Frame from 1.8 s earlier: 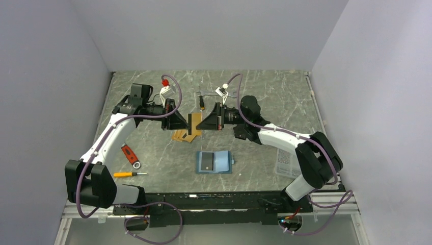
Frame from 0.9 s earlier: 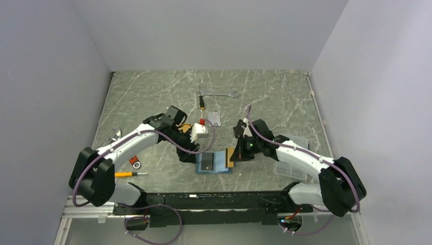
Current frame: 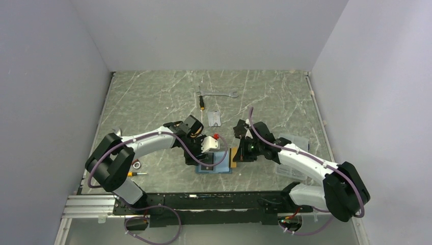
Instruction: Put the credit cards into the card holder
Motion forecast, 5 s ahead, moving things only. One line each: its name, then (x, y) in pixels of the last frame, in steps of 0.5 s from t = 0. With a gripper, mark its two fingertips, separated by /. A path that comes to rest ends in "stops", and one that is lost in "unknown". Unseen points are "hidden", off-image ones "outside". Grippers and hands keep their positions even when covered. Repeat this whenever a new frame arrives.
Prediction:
gold card with black stripe: (234, 158) (230, 160) (227, 162) (226, 163) (225, 164) (227, 163) (230, 162) stops
robot's left gripper: (198, 154)/(198, 165) (198, 155)/(197, 165) (198, 156)/(197, 165) (200, 155)/(199, 164) (215, 156)/(213, 167) (217, 166)/(214, 177) (216, 169)/(215, 172) (215, 169)/(214, 172) (214, 170)/(214, 172) (209, 159)/(207, 171) (196, 157)/(194, 167)
robot's right gripper: (234, 160)/(234, 160) (232, 163)/(232, 163) (228, 164)/(228, 164) (229, 167)/(229, 167) (226, 167)/(226, 167) (226, 166)/(226, 166) (230, 165)/(230, 165) (233, 165)/(233, 165) (233, 166)/(233, 166) (232, 163)/(232, 163) (234, 162)/(234, 162)

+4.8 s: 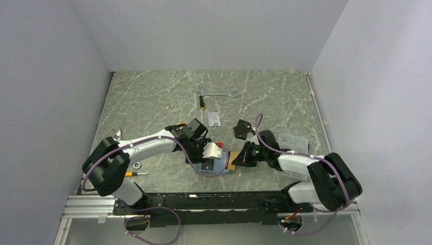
gold card with black stripe: (233, 161) (233, 162) (234, 162) (234, 162) (234, 161) (234, 160) (232, 161) (226, 160) (220, 158) stops
robot's right gripper: (233, 162)/(233, 163) (235, 163)/(235, 163) (235, 164)/(235, 165) (233, 166)/(234, 166) (233, 166)/(233, 166) (235, 161)/(235, 161) (231, 164)/(232, 164) (225, 164)/(226, 164) (220, 158)/(220, 158) (217, 162)/(217, 162) (221, 161)/(221, 161)

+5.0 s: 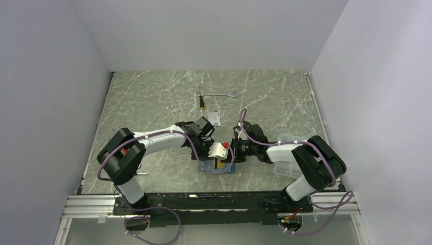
robot's left gripper: (205, 157)/(204, 161) (205, 157)/(204, 161) (204, 158)/(203, 161) (201, 159)/(199, 165) (199, 161)/(197, 166) (198, 161)/(197, 165) stops

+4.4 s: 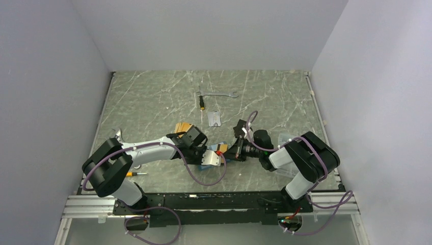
gold card with black stripe: (223, 153) (221, 154) (220, 154) (219, 155) (218, 154) (217, 154) (216, 154) (215, 155) (213, 155) stops
robot's right gripper: (221, 155)/(222, 155) (220, 158)/(220, 158) (218, 157)/(218, 157) (218, 158)/(218, 158) (217, 158)/(217, 158) (218, 158)/(218, 158) (217, 157)/(217, 157) (215, 157)/(215, 157) (208, 155)/(217, 156) (218, 154)/(220, 154) (221, 152)/(221, 152)

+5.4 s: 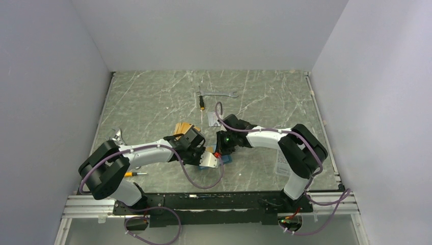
gold card with black stripe: (210, 156) (209, 156) (208, 156) (206, 157) (205, 157) (206, 157) (205, 157) (206, 155) (205, 148) (201, 133) (199, 129)
blue card holder: (213, 156) (212, 156) (211, 156) (211, 156) (211, 156) (210, 156) (210, 155) (210, 153) (212, 146) (209, 131) (205, 127)
robot's left gripper: (196, 159)/(196, 160) (194, 158)/(194, 159) (194, 158)/(194, 159) (193, 158)/(192, 159) (193, 157)/(192, 158) (194, 157)/(193, 158) (193, 157)/(193, 158) (193, 157)/(193, 158) (186, 129)/(187, 132) (190, 128)/(190, 130) (194, 131)/(194, 133)
robot's right gripper: (215, 156)/(215, 156) (212, 156)/(212, 156) (211, 156)/(211, 156) (211, 152)/(219, 153) (223, 158)/(237, 161) (219, 153)/(228, 157) (220, 156)/(223, 159) (215, 155)/(216, 155) (217, 149)/(217, 149) (216, 134)/(216, 134) (213, 131)/(213, 131)

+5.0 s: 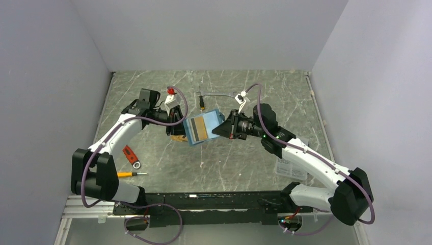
blue card holder: (205, 127) (205, 131) (206, 147) (206, 160) (202, 165) stops
robot's left gripper: (194, 131)/(194, 133) (194, 135)/(193, 137) (197, 148)/(197, 149) (201, 152)/(201, 154) (204, 159)/(204, 160) (203, 155)/(203, 157) (201, 164)/(201, 166) (204, 169)/(203, 170) (206, 168)/(205, 169) (205, 168)/(205, 169) (202, 154)/(202, 158)
robot's right gripper: (213, 131)/(213, 130) (206, 137)/(206, 137) (205, 153)/(205, 153) (207, 165)/(208, 165) (209, 163)/(214, 164) (216, 161)/(222, 161) (221, 162)/(226, 163) (222, 164)/(226, 165) (220, 167)/(226, 168) (223, 168)/(223, 168) (221, 156)/(221, 156)

